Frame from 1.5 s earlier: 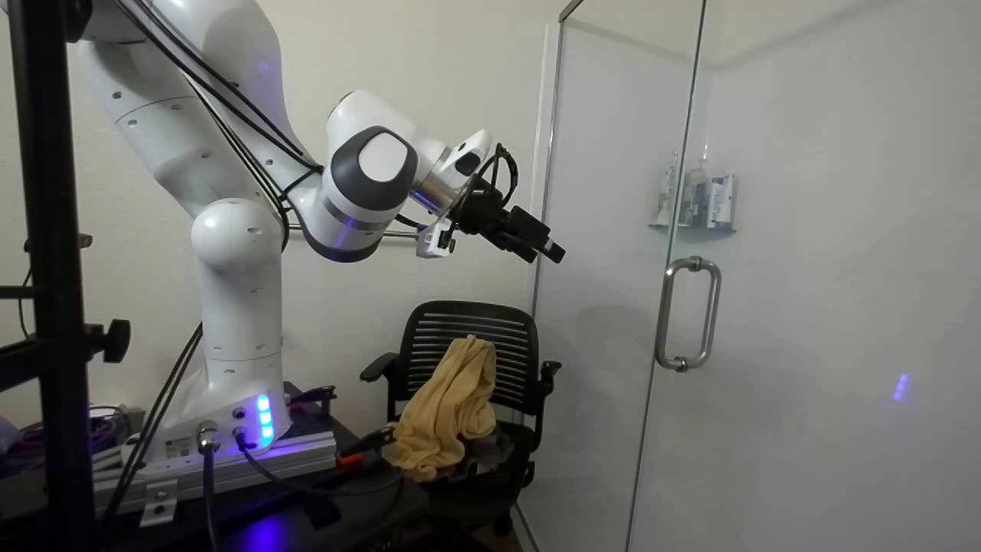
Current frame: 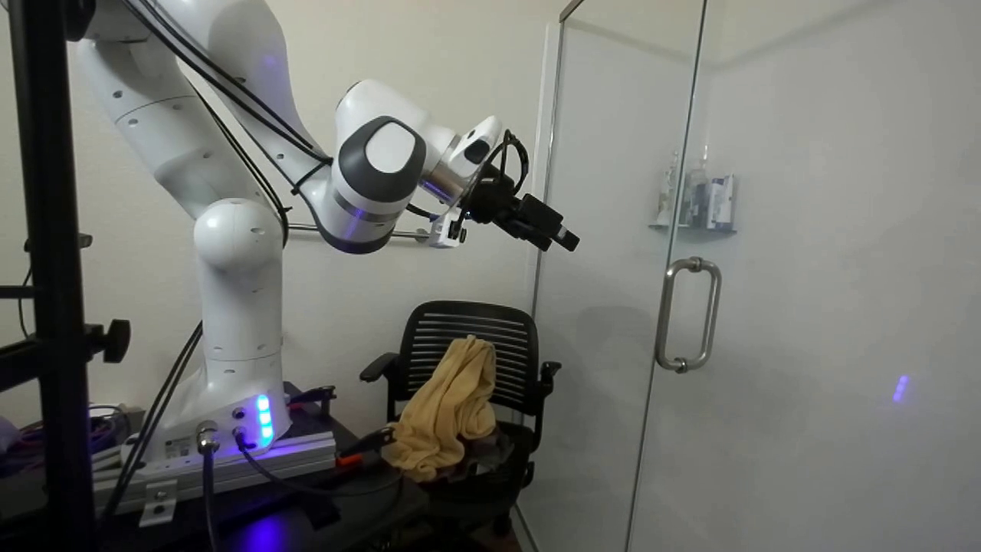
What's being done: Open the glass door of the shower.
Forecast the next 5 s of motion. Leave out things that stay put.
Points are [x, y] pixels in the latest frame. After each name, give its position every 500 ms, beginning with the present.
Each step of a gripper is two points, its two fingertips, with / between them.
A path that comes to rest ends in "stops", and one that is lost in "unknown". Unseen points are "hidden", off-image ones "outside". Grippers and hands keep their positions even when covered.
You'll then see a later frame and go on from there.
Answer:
gripper: [573, 244]/[547, 246] [585, 249]/[559, 249] [607, 254]/[579, 250] [632, 270]/[602, 269] [642, 278]/[612, 275] [654, 291]/[620, 288] [671, 306]/[636, 301] [666, 309]/[631, 304] [688, 303]/[651, 301] [679, 316]/[644, 309] [675, 322]/[656, 318]

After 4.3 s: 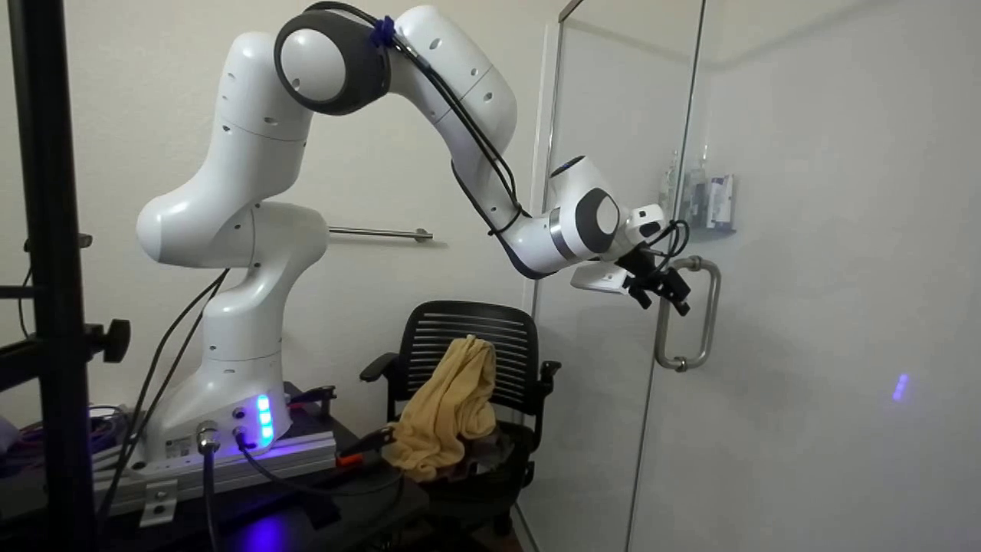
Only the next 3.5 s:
glass shower door with metal handle: [823, 287] [823, 287] [822, 287] [816, 287] [804, 286] [789, 285] [775, 284] [759, 284]
gripper: [684, 309]/[648, 305] [676, 320]/[649, 314] [674, 323]/[666, 321] [665, 324]/[657, 322] [638, 326]/[630, 324] [608, 331]/[601, 328] [585, 336]/[579, 333] [557, 342]/[554, 339]

